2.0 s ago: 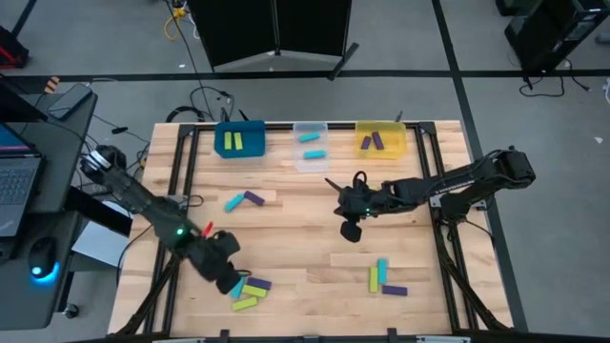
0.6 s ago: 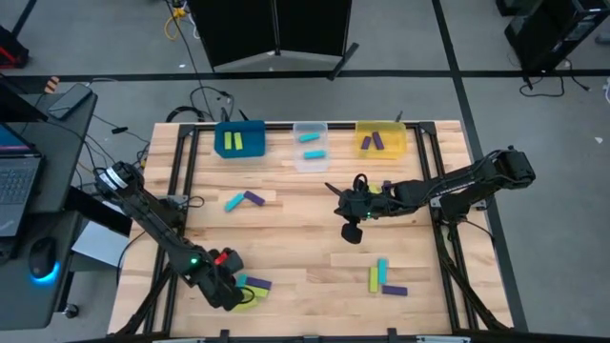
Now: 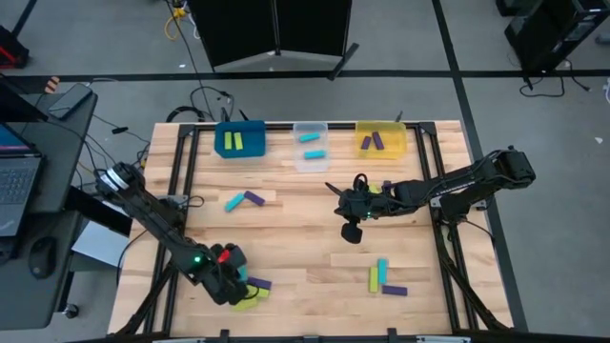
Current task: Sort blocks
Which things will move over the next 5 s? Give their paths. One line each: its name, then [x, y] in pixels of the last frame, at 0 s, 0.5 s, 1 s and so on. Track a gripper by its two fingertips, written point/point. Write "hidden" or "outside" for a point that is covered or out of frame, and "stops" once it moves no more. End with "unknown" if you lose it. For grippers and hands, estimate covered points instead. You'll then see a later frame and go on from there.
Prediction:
teal block: [240, 278] hidden hidden [225, 255] [228, 256] [245, 256] [280, 230] [293, 176] hidden hidden hidden
robot's left gripper: [239, 275]/[239, 276] [227, 261]/[228, 261] [212, 250]/[220, 257] [216, 253]/[225, 261] [220, 257]/[224, 261] [242, 256]/[245, 261] [280, 233]/[282, 239] [292, 163]/[293, 169] [307, 156]/[307, 161] stops
robot's right gripper: [335, 213]/[335, 213] [335, 213]/[335, 212] [335, 213]/[336, 213] [336, 213]/[336, 213] [336, 214]/[336, 213] [335, 216]/[335, 215] [326, 221]/[326, 220] [327, 192]/[328, 191] [336, 182]/[336, 181] stops

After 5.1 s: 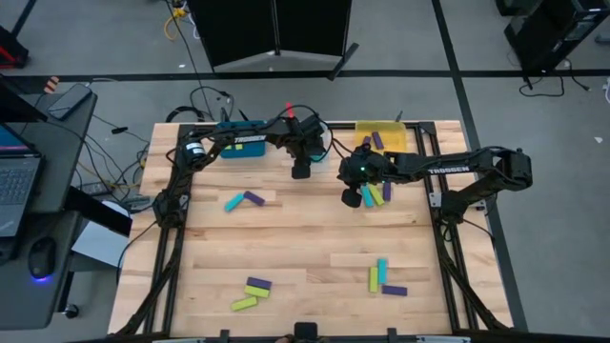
lime green block: [374, 279] [374, 279] [374, 279] [374, 279] [374, 279] [374, 279] [374, 279] [374, 279] [369, 276] [363, 272] [358, 269]
robot's left gripper: [308, 156]/[308, 164] [308, 152]/[309, 160] [314, 161]/[314, 162] [301, 176]/[301, 177] [296, 187]/[296, 188] [297, 194]/[297, 195] [297, 196]/[297, 197] [297, 197]/[297, 197] [295, 192]/[295, 192] stops
robot's right gripper: [338, 179]/[338, 178] [338, 179]/[339, 178] [334, 180]/[334, 179] [332, 203]/[332, 203] [347, 233]/[347, 232] [357, 255]/[359, 250] [368, 266]/[370, 257] [375, 274]/[375, 273] [372, 274]/[372, 273] [375, 281]/[375, 281] [356, 261]/[356, 260]

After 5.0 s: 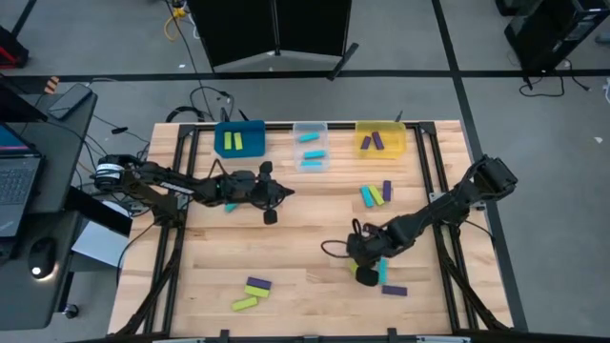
lime green block: [358, 269] [359, 262] [356, 260] hidden hidden [316, 219] [311, 212] [309, 209] stops
robot's left gripper: [295, 192]/[295, 192] [295, 197]/[295, 197] [294, 197]/[294, 198] [294, 197]/[294, 198] [298, 203]/[298, 203] [297, 208]/[298, 213] [298, 206]/[300, 213] [308, 206]/[311, 214] [307, 209]/[309, 211] [306, 213]/[308, 220] [307, 208]/[309, 212]
robot's right gripper: [356, 261]/[356, 260] [358, 257]/[354, 247] [361, 258]/[353, 248] [360, 259]/[357, 253] [336, 248]/[335, 241] [325, 222]/[326, 215] [317, 213]/[318, 206] stops

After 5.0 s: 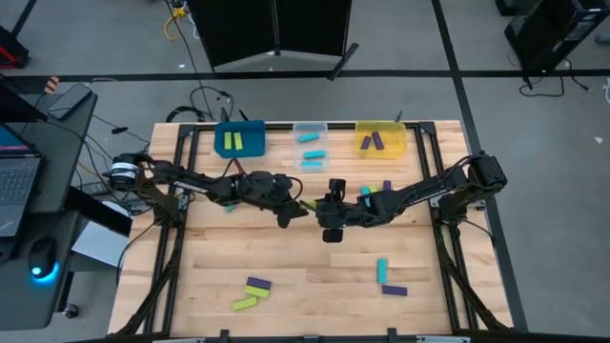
lime green block: [309, 206] [309, 207] [309, 209] [309, 206] [309, 205] [308, 195] [274, 161] hidden hidden hidden hidden
robot's left gripper: [307, 208]/[309, 212] [308, 205]/[310, 210] [307, 210]/[308, 214] [306, 207]/[309, 213] [309, 207]/[311, 209] [309, 197]/[310, 199] [276, 157]/[278, 159] [239, 139]/[242, 141] [240, 135]/[243, 137] stops
robot's right gripper: [315, 210]/[316, 203] [316, 214]/[316, 206] [315, 214]/[316, 207] [315, 210]/[316, 203] [315, 211]/[316, 204] [315, 208]/[317, 196] [321, 199]/[325, 184] stops

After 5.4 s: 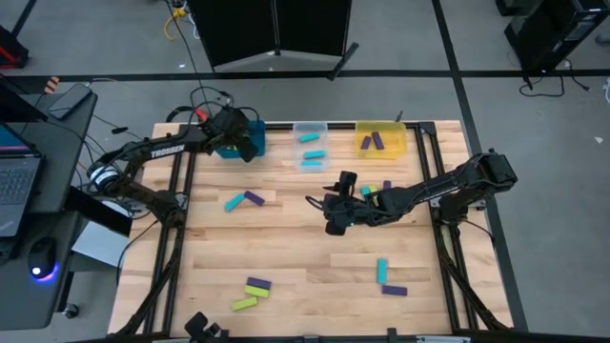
teal block: [367, 196] [367, 196] [367, 196] [367, 196] [367, 196] hidden hidden hidden hidden hidden [329, 143]
robot's left gripper: [244, 132]/[249, 138] [239, 128]/[240, 128] [252, 140]/[252, 140] [268, 150]/[268, 150] [274, 169]/[274, 169] [275, 173]/[275, 173] stops
robot's right gripper: [321, 201]/[324, 188] [321, 202]/[321, 198] [321, 203]/[321, 202] [334, 210]/[334, 209] [350, 217]/[350, 216] [354, 208]/[358, 205] [364, 208]/[370, 204] [363, 206]/[372, 200] [363, 207]/[369, 203] [350, 190]/[354, 185] [330, 151]/[333, 145]

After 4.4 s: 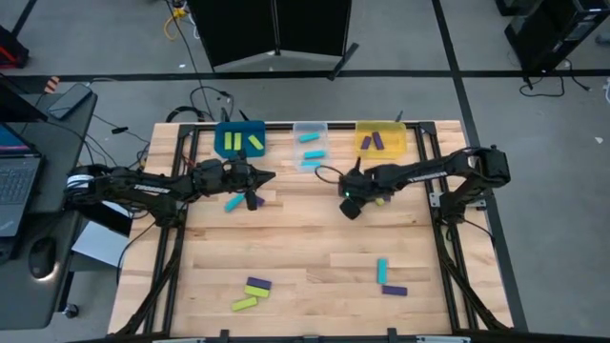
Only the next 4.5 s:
teal block: hidden [329, 143] hidden hidden hidden hidden hidden [314, 143] stops
robot's left gripper: [276, 174]/[276, 175] [276, 175]/[276, 175] [276, 175]/[276, 175] [276, 175]/[276, 175] [276, 175]/[276, 175] [275, 176]/[276, 176] [276, 179]/[276, 179] [273, 196]/[273, 196] [257, 194]/[257, 199] [256, 192]/[254, 204]
robot's right gripper: [356, 197]/[360, 193] [335, 154]/[338, 147] [317, 148]/[318, 142] [319, 148]/[319, 142] [318, 152]/[318, 144] [320, 149]/[319, 143] [309, 165]/[309, 165] [317, 190]/[317, 190] [323, 208]/[323, 207] [322, 210]/[323, 210]

